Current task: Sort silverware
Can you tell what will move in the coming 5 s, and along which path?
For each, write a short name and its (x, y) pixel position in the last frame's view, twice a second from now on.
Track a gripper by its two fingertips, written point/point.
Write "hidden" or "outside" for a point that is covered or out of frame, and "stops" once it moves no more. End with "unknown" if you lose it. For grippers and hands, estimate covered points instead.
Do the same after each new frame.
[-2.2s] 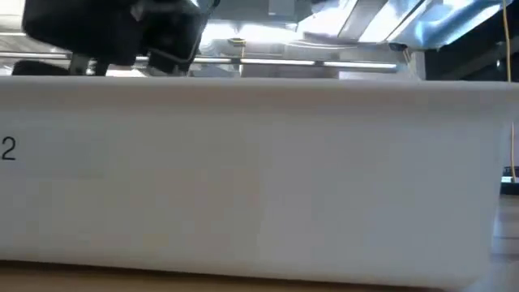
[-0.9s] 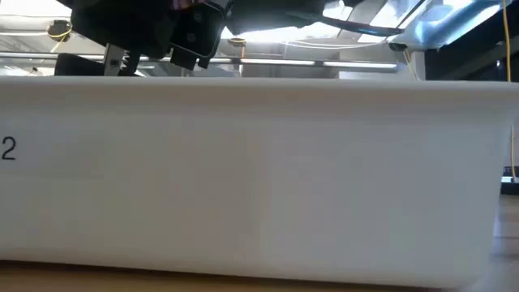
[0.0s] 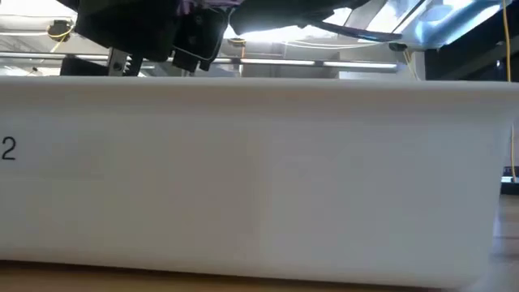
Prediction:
iridescent spoon: (282, 18) (282, 16) (281, 20) (285, 19) (290, 19) (325, 8) (316, 3) (195, 5) hidden hidden hidden
left gripper: (159, 49)/(201, 58) (161, 49)/(203, 58) (157, 53)/(202, 56) (162, 59)/(207, 58) (174, 57)/(214, 54) (151, 38)/(181, 33) (122, 28)/(142, 20) outside outside outside outside
right gripper: (235, 31)/(238, 8) (235, 31)/(238, 8) (235, 34)/(240, 10) (237, 32)/(245, 9) (260, 40)/(287, 28) (288, 48)/(320, 53) (288, 74)/(301, 67) (239, 93)/(259, 89) (138, 130)/(195, 130) (105, 150)/(162, 150) (114, 150)/(170, 150)

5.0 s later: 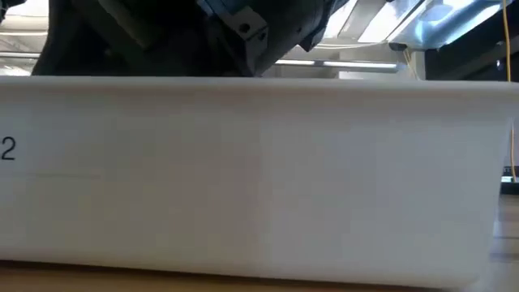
white cutlery organizer: (249, 178) (247, 179) (249, 179) (250, 178) (252, 178) (261, 176) stops
right gripper: (114, 150)/(170, 150) (89, 146)/(187, 146) (98, 99)/(196, 117) (129, 52)/(212, 78) (246, 35)/(276, 33) (341, 102)/(376, 101) (340, 91)/(371, 86) (268, 37)/(293, 32) (237, 67)/(280, 68) (265, 100)/(312, 103) (381, 138)/(414, 138)

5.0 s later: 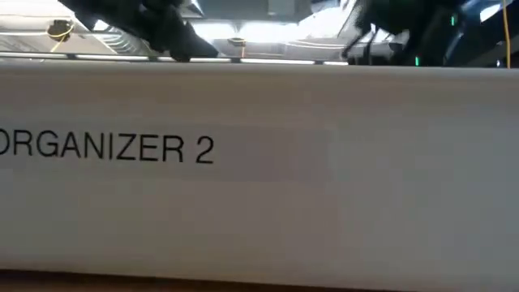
left gripper: (215, 101)/(239, 93) (217, 101)/(242, 95) (217, 104)/(242, 97) (216, 105)/(240, 99) (195, 109)/(223, 104) (212, 99)/(238, 92) (187, 109)/(215, 104) (162, 109)/(195, 104) (149, 108)/(185, 102) (142, 109)/(182, 104) (142, 109)/(182, 104)
right gripper: (381, 138)/(414, 138) (405, 154)/(438, 154) (410, 154)/(442, 154) (414, 158)/(446, 158) (414, 158)/(446, 158) (414, 158)/(450, 158) (389, 142)/(442, 142) (377, 130)/(446, 130) (387, 131)/(456, 131) (391, 134)/(460, 134) (396, 134)/(464, 134)

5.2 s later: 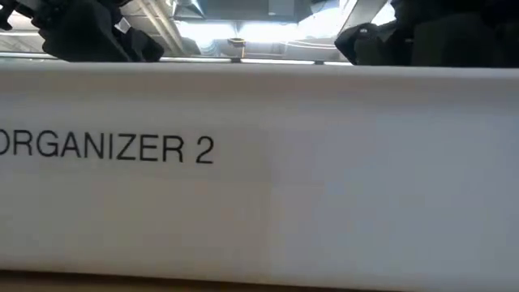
right gripper: (397, 134)/(466, 134) (414, 122)/(483, 122) (398, 130)/(467, 130) (383, 139)/(452, 139) (370, 140)/(439, 140) (367, 143)/(436, 143) (364, 141)/(433, 141) (362, 136)/(431, 136) (363, 134)/(432, 134) (364, 131)/(433, 131) (369, 131)/(438, 131)

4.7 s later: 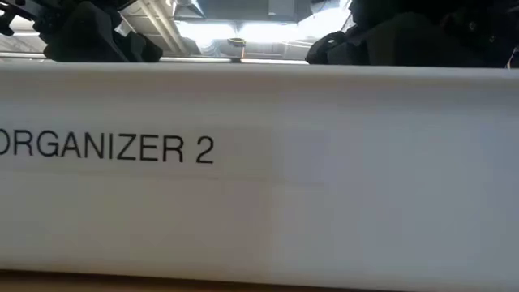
white cutlery organizer: (263, 174) (263, 174) (263, 174) (263, 174) (263, 174) (261, 155) (259, 146) (261, 146) (261, 146) (259, 159) (261, 169)
right gripper: (365, 130)/(434, 130) (369, 133)/(438, 133) (369, 136)/(438, 136) (370, 139)/(439, 139) (373, 141)/(441, 141) (373, 142)/(442, 142) stops

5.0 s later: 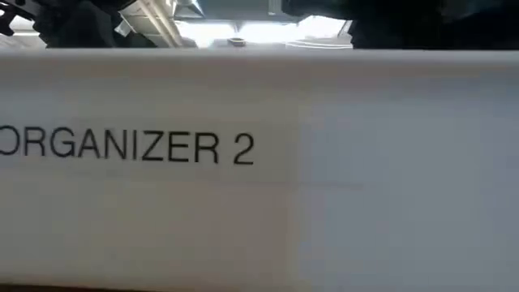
left gripper: (142, 111)/(182, 105) (142, 111)/(182, 105) (142, 111)/(182, 105) (142, 112)/(182, 106) (141, 116)/(181, 110) (140, 117)/(181, 111) (137, 119)/(178, 113) (133, 122)/(173, 116) (122, 130)/(162, 124) (98, 143)/(139, 139) (100, 149)/(140, 145)
right gripper: (377, 142)/(446, 142) (368, 140)/(436, 140) (360, 139)/(426, 139) (350, 139)/(415, 139) (345, 147)/(410, 147) (352, 145)/(414, 145) (329, 141)/(381, 142) (283, 139)/(320, 142) (243, 146)/(272, 150) stops

